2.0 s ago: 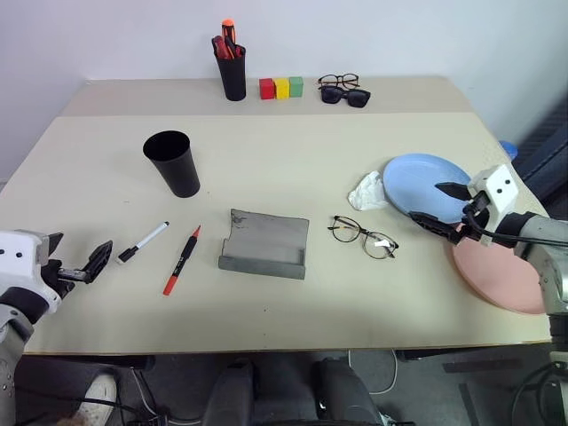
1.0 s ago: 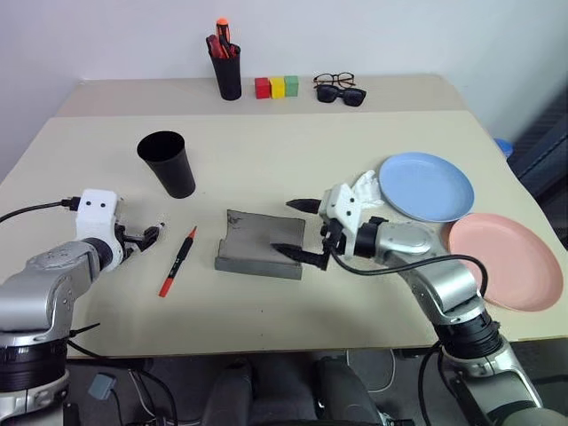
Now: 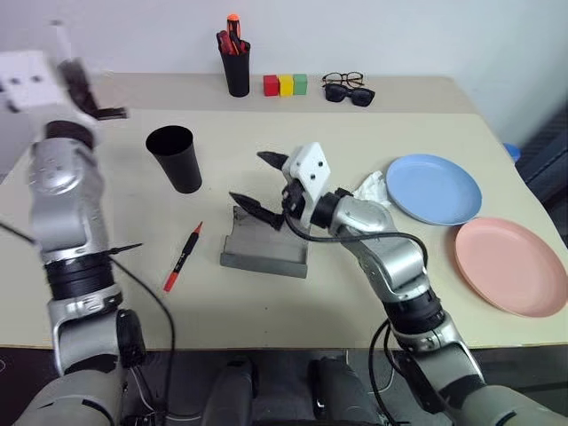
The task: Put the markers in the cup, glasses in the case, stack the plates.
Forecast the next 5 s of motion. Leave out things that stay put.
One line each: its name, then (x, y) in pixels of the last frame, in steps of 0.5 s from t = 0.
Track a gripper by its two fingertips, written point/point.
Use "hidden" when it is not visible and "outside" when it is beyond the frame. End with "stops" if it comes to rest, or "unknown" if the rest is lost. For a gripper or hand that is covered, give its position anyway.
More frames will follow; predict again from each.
white marker with black cap: (71, 68) (144, 106) (175, 154) (178, 164) (178, 164) (178, 164) (178, 164) (178, 164) hidden (178, 164) (178, 164)
red and black marker: (181, 261) (181, 261) (181, 261) (179, 261) (176, 243) (178, 154) (139, 97) (154, 125) hidden (178, 157) (178, 157)
grey glasses case: (264, 245) (264, 245) (264, 245) (264, 245) (264, 245) (264, 245) (264, 245) (264, 245) (264, 245) (261, 240) (261, 230)
left gripper: (65, 62)/(76, 59) (139, 97)/(147, 96) (127, 85)/(156, 86) (148, 192)/(188, 196) (173, 230)/(191, 234) (173, 132)/(183, 132) (131, 80)/(140, 80) (146, 109)/(162, 111) (168, 132)/(204, 150) (246, 233)/(258, 260) (256, 245)/(263, 259)
right gripper: (257, 154)/(229, 193) (262, 156)/(233, 191) (259, 155)/(230, 190) (266, 154)/(239, 192) (257, 164)/(233, 205) (255, 176)/(234, 218) (244, 181)/(224, 224) (246, 181)/(226, 224) (266, 187)/(249, 232) (318, 207)/(306, 250) (332, 207)/(316, 248)

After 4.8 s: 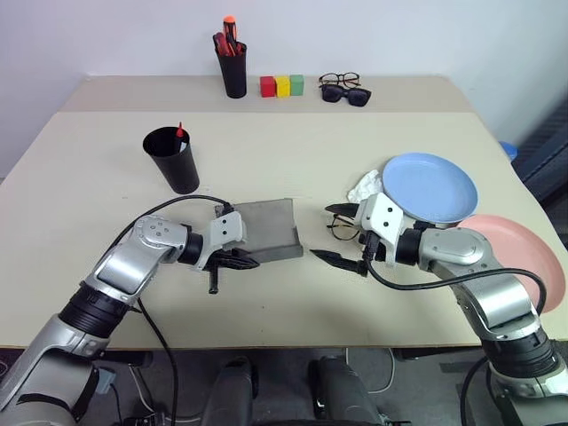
grey glasses case: (258, 233) (265, 226) (270, 223) (270, 223) (270, 223) (270, 223) (270, 223) (269, 224) (268, 225) (269, 233) (270, 243)
round thin-framed glasses: (363, 237) (363, 237) (363, 237) (362, 235) (357, 226) (299, 219) (267, 222) (268, 228) (270, 233) (271, 236) hidden
left gripper: (250, 253)/(260, 264) (264, 234)/(268, 250) (254, 225)/(258, 244) (228, 229)/(236, 248) (213, 232)/(225, 249) (189, 241)/(201, 256) (190, 237)/(202, 249) (223, 200)/(232, 207) (256, 163)/(261, 166) (260, 198)/(265, 201) (262, 203)/(266, 206)
right gripper: (324, 208)/(309, 249) (344, 207)/(327, 246) (363, 208)/(344, 242) (365, 218)/(356, 233) (358, 216)/(356, 220) (301, 208)/(298, 212) (274, 205)/(270, 215) (289, 198)/(280, 222) (304, 191)/(291, 229) (334, 201)/(320, 233) (378, 202)/(368, 218)

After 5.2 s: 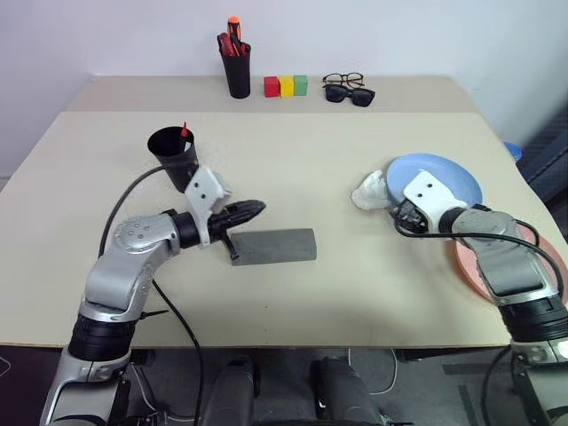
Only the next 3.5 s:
blue plate: (434, 188) (437, 185) (517, 190) (516, 266) stops
crumpled white tissue: (367, 192) (367, 192) (367, 192) (367, 192) (366, 190) (387, 181) (491, 253) (490, 269)
left gripper: (263, 202)/(266, 206) (259, 210)/(263, 213) (287, 219)/(290, 223) (285, 217)/(288, 220) (257, 216)/(261, 219) (258, 215)/(262, 217) (275, 214)/(279, 217) (157, 213)/(162, 216)
right gripper: (397, 202)/(390, 211) (404, 208)/(399, 216) (481, 225)/(476, 233) (438, 215)/(415, 236) (360, 194)/(349, 205) (382, 187)/(375, 193) (490, 244)/(483, 253) (423, 179)/(397, 196)

